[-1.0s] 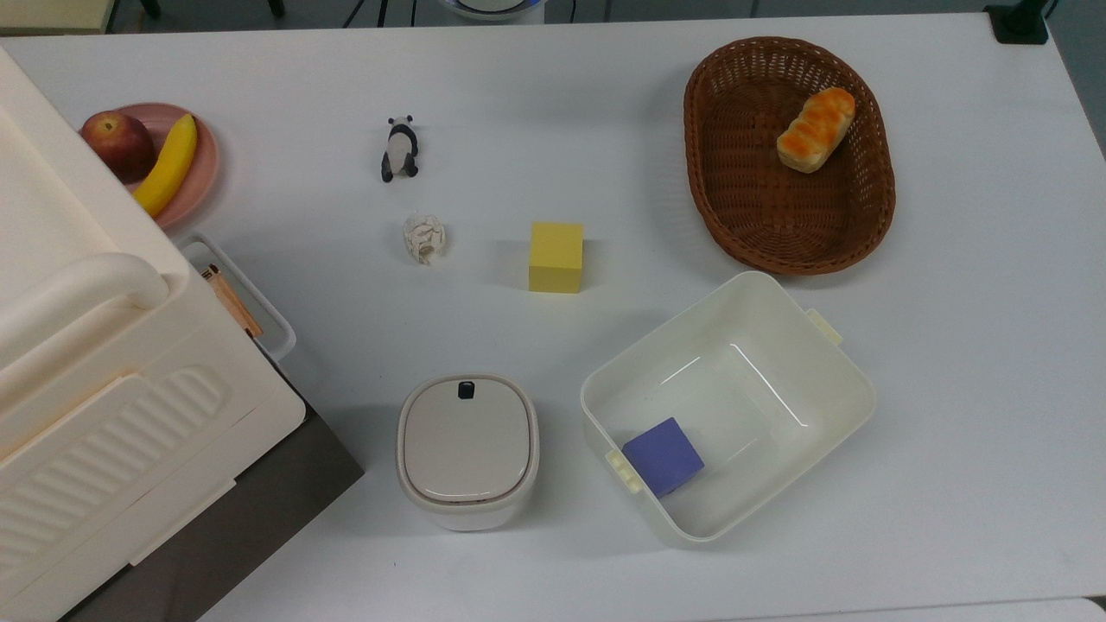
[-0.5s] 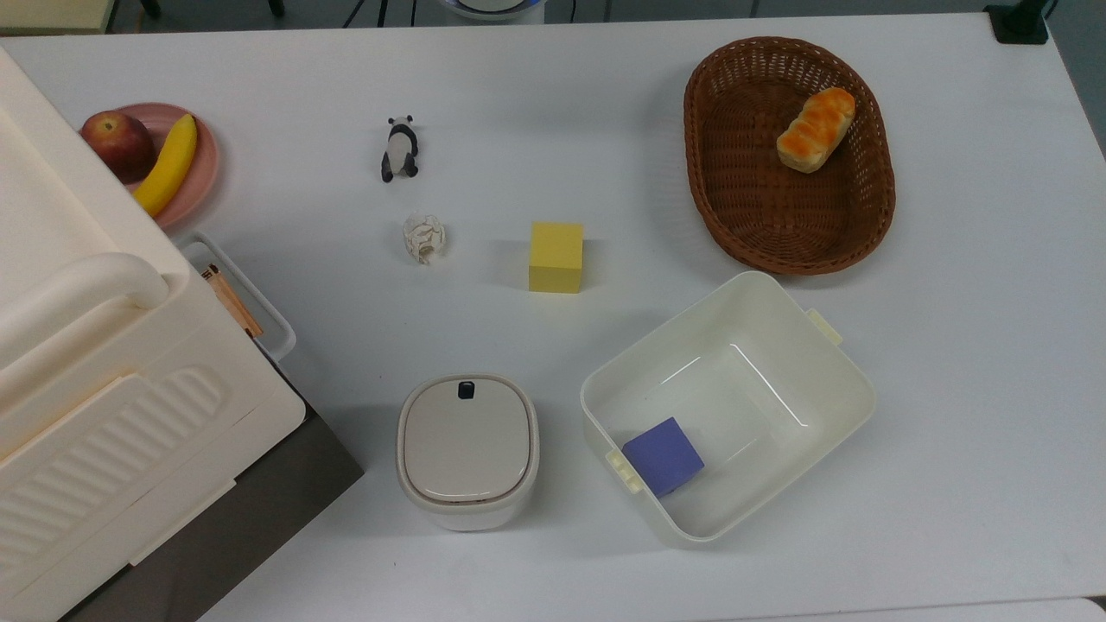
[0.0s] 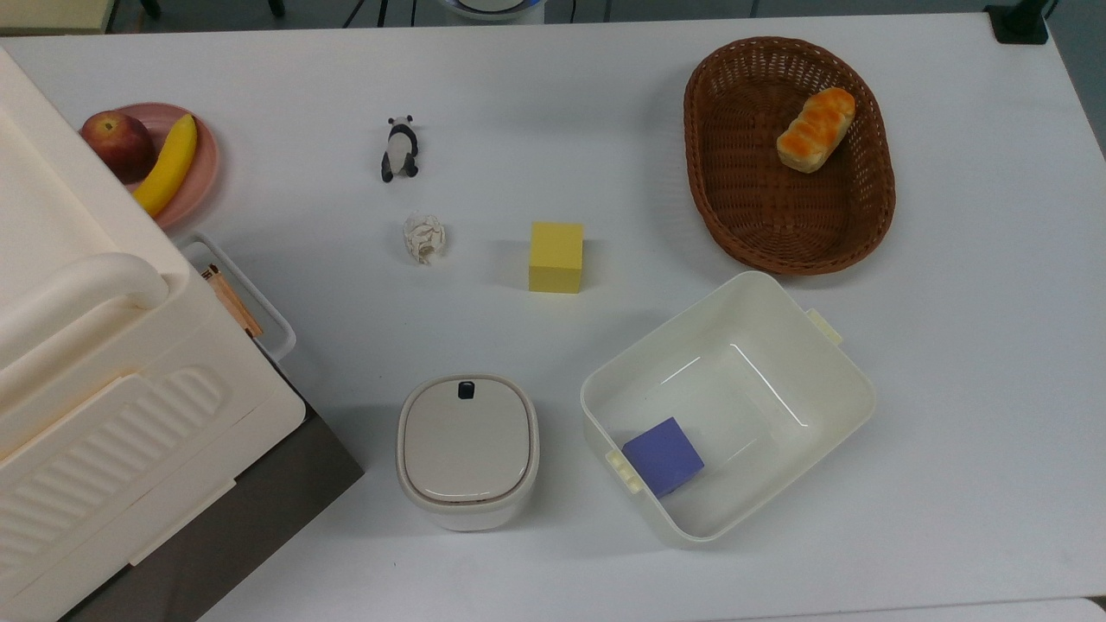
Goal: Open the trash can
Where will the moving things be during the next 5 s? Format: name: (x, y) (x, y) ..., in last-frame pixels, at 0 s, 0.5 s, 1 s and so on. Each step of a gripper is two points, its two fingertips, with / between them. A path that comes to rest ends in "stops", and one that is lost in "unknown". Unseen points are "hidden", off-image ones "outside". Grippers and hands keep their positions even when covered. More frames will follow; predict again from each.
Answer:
gripper: outside (434, 22)/(440, 22) (464, 191)/(465, 191) (487, 293)/(487, 293) (471, 335)/(472, 335) (454, 372)/(455, 372) (446, 384)/(446, 384) (448, 386)/(449, 386) (457, 389)/(458, 389) (458, 394)/(459, 394) (463, 396)/(463, 396)

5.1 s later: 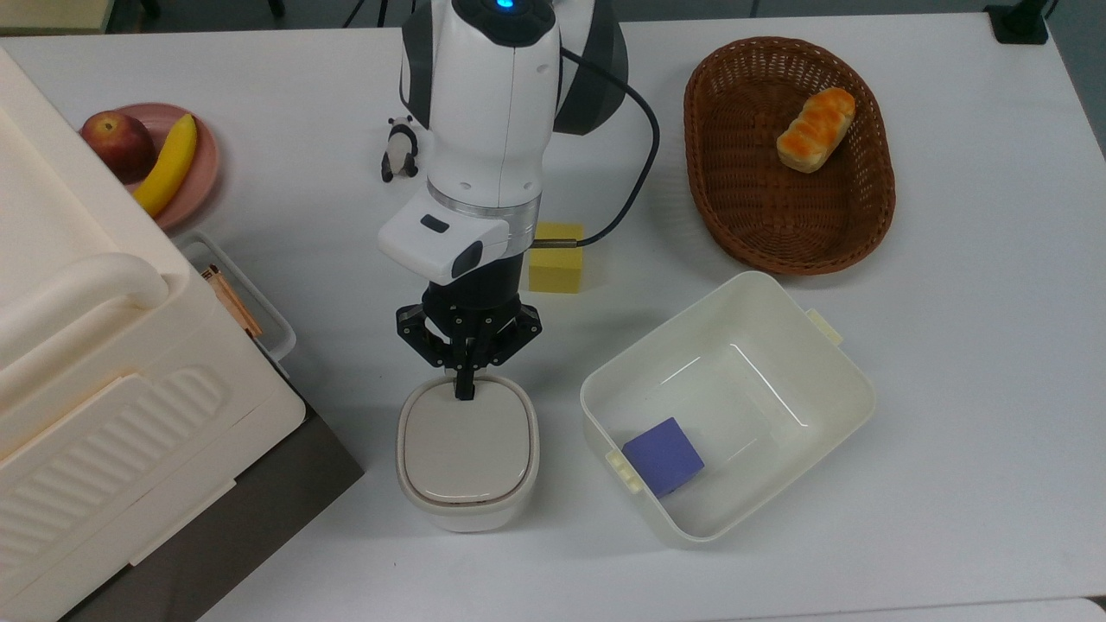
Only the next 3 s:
gripper: (463, 396)/(463, 396) (462, 398)/(463, 398) (472, 338)/(484, 338) (474, 149)/(560, 148) (435, 32)/(535, 35) stops

